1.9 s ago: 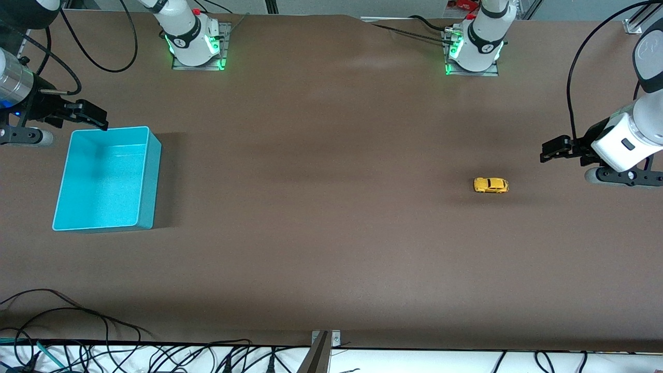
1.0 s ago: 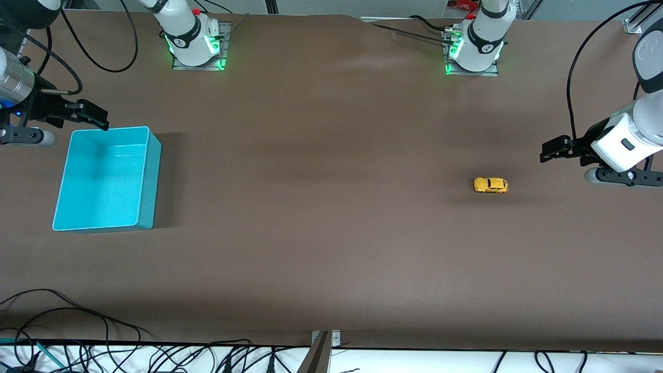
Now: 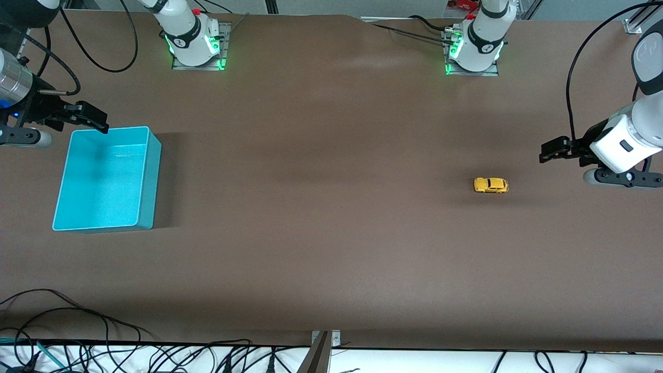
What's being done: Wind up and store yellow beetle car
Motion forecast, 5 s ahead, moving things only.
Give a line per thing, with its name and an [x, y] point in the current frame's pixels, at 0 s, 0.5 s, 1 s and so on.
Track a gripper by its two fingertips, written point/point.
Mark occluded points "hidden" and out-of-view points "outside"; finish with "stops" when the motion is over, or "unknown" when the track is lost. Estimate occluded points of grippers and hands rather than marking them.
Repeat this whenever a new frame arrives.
robot's left gripper: [542, 159]/[578, 162] [542, 159]/[578, 163] [541, 159]/[577, 163] [541, 160]/[577, 163] [540, 160]/[575, 164] [540, 160]/[575, 164] [534, 168]/[567, 161] [524, 190]/[544, 166] [512, 201]/[516, 172] [504, 202]/[503, 175] [498, 202]/[496, 176]

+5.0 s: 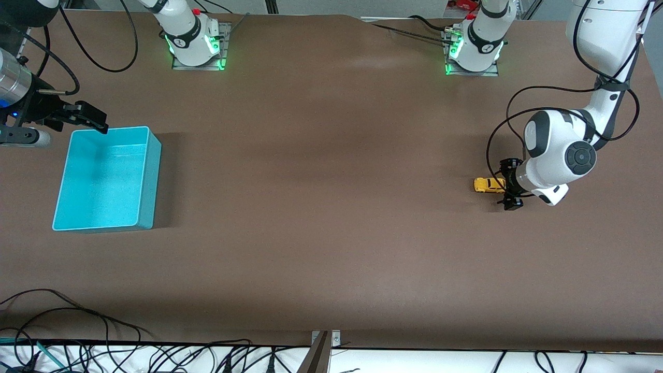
yellow toy beetle car: [491, 185] [491, 185] [489, 184] [468, 185] [453, 186] [474, 187] [496, 188] [517, 189] [525, 189] [500, 190] [451, 194]
robot's left gripper: [498, 202]/[496, 176] [493, 197]/[492, 173] [491, 191]/[490, 178] [467, 191]/[467, 178] [451, 191]/[450, 179] [467, 192]/[467, 180] [498, 194]/[497, 182] [521, 194]/[521, 182] [531, 195]/[531, 183] [533, 198]/[532, 177] [535, 201]/[534, 175]

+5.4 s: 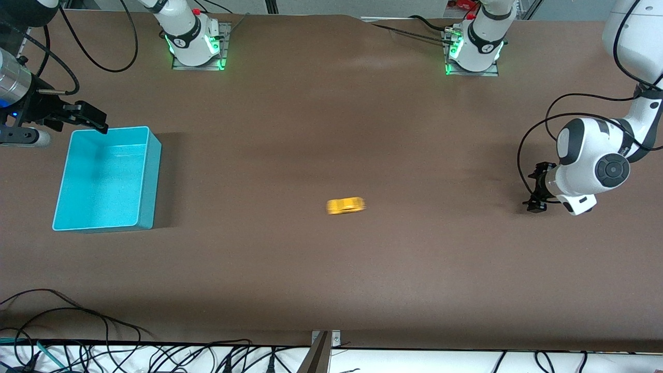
yellow toy beetle car: [346, 205] [277, 218] [208, 231] [170, 238] stops
robot's left gripper: [524, 203]/[529, 178] [526, 192]/[546, 173] [523, 188]/[550, 172] [528, 184]/[559, 173] [533, 179]/[570, 177] [537, 174]/[574, 173] [543, 175]/[581, 176] stops
robot's right gripper: [63, 128]/[104, 130] [63, 128]/[104, 130] [63, 128]/[104, 130] [63, 128]/[104, 130] [63, 128]/[104, 130] [59, 132]/[99, 135] [79, 157]/[116, 160] [87, 178]/[121, 180] [105, 206]/[137, 208] [131, 220]/[157, 231] [144, 216]/[157, 238]

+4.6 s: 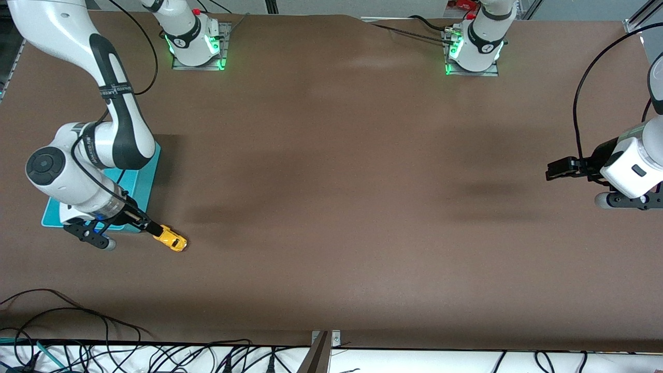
yellow toy beetle car: [170, 238] [170, 238] [170, 238] [170, 238] [170, 238] [171, 237] [172, 236] [167, 238] [152, 234] [121, 207] [104, 164]
robot's right gripper: [134, 220]/[159, 233] [147, 214]/[157, 238] [162, 210]/[160, 237] [165, 215]/[157, 241] [167, 216]/[160, 242] [168, 218]/[161, 241] [165, 227]/[161, 239] [161, 231]/[157, 243] [142, 228]/[138, 240] [111, 203]/[108, 216] [89, 157]/[90, 169]

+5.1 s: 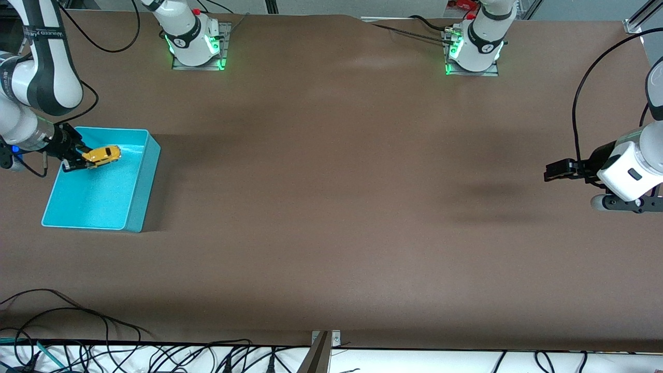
yellow toy beetle car: [102, 155] [108, 158] [115, 159] stops
robot's right gripper: [90, 153]/[92, 164] [96, 150]/[98, 161] [104, 156]/[106, 166] [104, 150]/[108, 167] [101, 145]/[106, 169] [64, 143]/[65, 169] [59, 135]/[64, 161] [20, 119]/[32, 145] [21, 123]/[49, 140] [10, 126]/[50, 128] [12, 132]/[53, 132]

